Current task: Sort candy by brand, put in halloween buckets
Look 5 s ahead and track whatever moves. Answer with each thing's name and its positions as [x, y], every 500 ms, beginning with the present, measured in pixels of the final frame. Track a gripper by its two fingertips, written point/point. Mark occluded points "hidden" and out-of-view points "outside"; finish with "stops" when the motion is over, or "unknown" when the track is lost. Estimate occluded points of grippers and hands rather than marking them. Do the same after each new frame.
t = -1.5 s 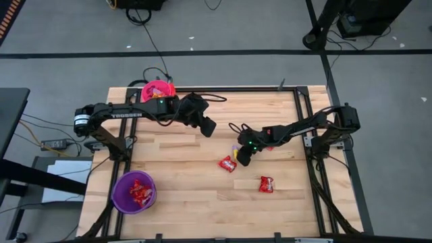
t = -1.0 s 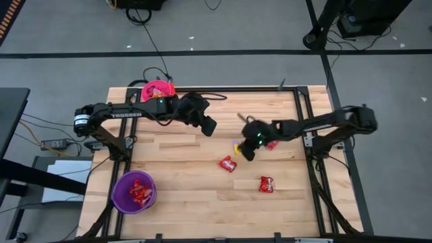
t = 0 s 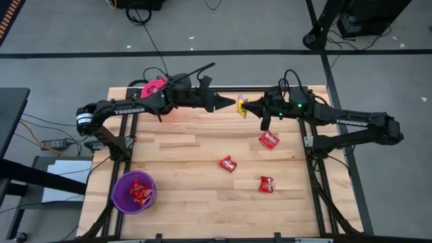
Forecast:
yellow candy packet: [242, 106] [238, 111] [234, 115] [233, 117] [233, 118] [228, 113] [215, 112] [174, 134] [155, 144] [150, 119] [155, 97]
robot's left gripper: [235, 102]/[236, 102] [234, 103]/[235, 104] [235, 102]/[236, 103] [237, 108]/[238, 108] [239, 109]/[239, 109] [239, 108]/[239, 108] [229, 101]/[229, 101] [185, 129]/[185, 129] [167, 149]/[167, 149] [161, 113]/[161, 113] [163, 88]/[163, 88]
robot's right gripper: [242, 106]/[242, 106] [240, 110]/[240, 110] [235, 112]/[235, 112] [234, 113]/[234, 113] [235, 115]/[234, 114] [235, 117]/[235, 112] [237, 110]/[236, 105] [239, 107]/[239, 102] stops

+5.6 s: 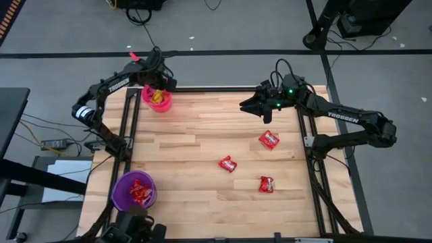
red candy packet: [269, 140] [269, 140] [269, 140] [269, 140] [269, 140] [269, 140] [267, 139] [257, 126] [249, 92] [250, 80] [246, 79]
robot's left gripper: [165, 87]/[165, 87] [163, 82]/[167, 84] [192, 83]/[196, 86] [206, 95]/[210, 99] [207, 96]/[211, 99] [207, 96]/[211, 99] [207, 95]/[211, 98] [207, 85]/[211, 88] [217, 65]/[219, 67] [232, 68]/[234, 69] [240, 72]/[240, 73]
robot's right gripper: [241, 109]/[240, 104] [241, 109]/[240, 105] [258, 117]/[262, 114] [268, 129]/[273, 125] [266, 137]/[271, 134] [268, 139]/[272, 137] [270, 138]/[270, 137] [256, 125]/[256, 125] [252, 83]/[252, 83] [253, 76]/[253, 76] [248, 75]/[248, 75]

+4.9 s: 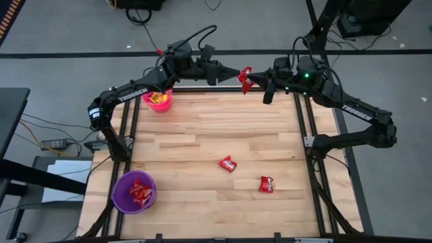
red candy packet: [246, 80] [245, 78] [241, 78] [235, 80] [218, 86] [200, 91] [181, 130] [162, 172] [144, 191] [140, 195] [138, 190]
robot's left gripper: [240, 72]/[240, 73] [241, 74]/[242, 75] [241, 74]/[242, 75] [242, 76]/[242, 77] [241, 74]/[241, 75] [213, 84]/[214, 85] [189, 129]/[190, 130] [166, 166]/[168, 167] [143, 185]/[145, 186] [134, 187]/[137, 188] [144, 175]/[153, 176]
robot's right gripper: [248, 76]/[248, 76] [248, 74]/[248, 74] [242, 76]/[242, 76] [241, 78]/[241, 78] [246, 82]/[245, 77] [258, 71]/[259, 66] [257, 74]/[259, 69] [258, 78]/[258, 73] stops

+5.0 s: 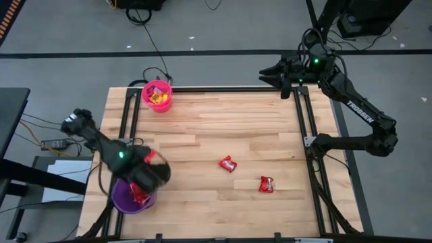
red candy packet: [227, 164] [227, 164] [227, 164] [226, 166] [225, 167] [224, 167] [222, 154] [231, 114] [239, 91] [240, 89] [239, 87]
robot's left gripper: [144, 175]/[153, 176] [177, 120]/[184, 122] [202, 93]/[208, 97] [206, 86]/[211, 89] [208, 90]/[213, 94] [208, 92]/[212, 97] [209, 91]/[213, 96] [214, 76]/[217, 80] [227, 79]/[229, 81] [233, 81]/[236, 83] [238, 85]/[241, 88]
robot's right gripper: [259, 78]/[259, 73] [267, 85]/[269, 81] [261, 112]/[264, 108] [240, 143]/[243, 139] [228, 165]/[230, 161] [223, 168]/[225, 165] [222, 158]/[222, 158] [231, 109]/[231, 109] [245, 88]/[245, 88] [245, 86]/[245, 86] [242, 85]/[242, 85]

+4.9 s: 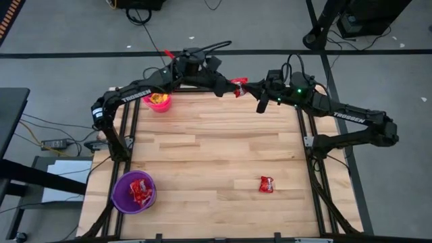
red candy packet: [239, 87] [238, 87] [231, 90] [198, 104] [173, 144] [147, 179] [138, 194] stops
robot's left gripper: [238, 86]/[240, 88] [241, 84]/[241, 84] [239, 85]/[239, 85] [192, 101]/[193, 102] [178, 141]/[179, 141] [157, 170]/[157, 170] [136, 186]/[137, 186] [133, 187]/[138, 188] [168, 132]/[173, 132] [193, 96]/[197, 98] [199, 97]/[202, 101]
robot's right gripper: [243, 85]/[243, 85] [242, 85]/[242, 85] [244, 87]/[244, 84] [248, 80]/[249, 76] [250, 83]/[250, 78] [251, 87]/[251, 82] [251, 88]/[251, 83] [252, 88]/[251, 83] [263, 107]/[265, 104] [282, 133]/[288, 131] [271, 164]/[278, 163]

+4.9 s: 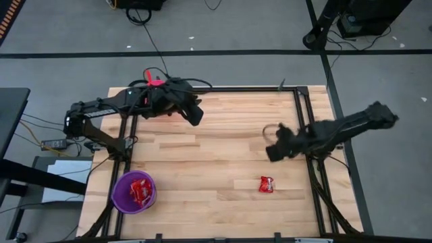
red candy packet: [267, 184] [267, 184] [267, 186] [267, 184] [263, 154] [259, 124] [255, 101] [252, 101] [246, 101] [244, 100] [242, 99]
robot's left gripper: [198, 96]/[201, 99] [202, 100]/[205, 104] [203, 102]/[206, 106] [203, 102]/[206, 106] [202, 97]/[205, 101] [217, 85]/[217, 88] [239, 94]/[239, 96] [245, 95]/[244, 97] [245, 94]/[244, 97] [245, 95]/[244, 97] [247, 99]/[247, 99]
robot's right gripper: [273, 157]/[279, 155] [263, 182]/[270, 180] [262, 186]/[269, 185] [265, 186]/[266, 186] [264, 173]/[265, 173] [258, 117]/[258, 117] [256, 103]/[256, 103] [254, 103]/[254, 103] [246, 101]/[246, 101] [245, 98]/[245, 98] [245, 98]/[245, 98]

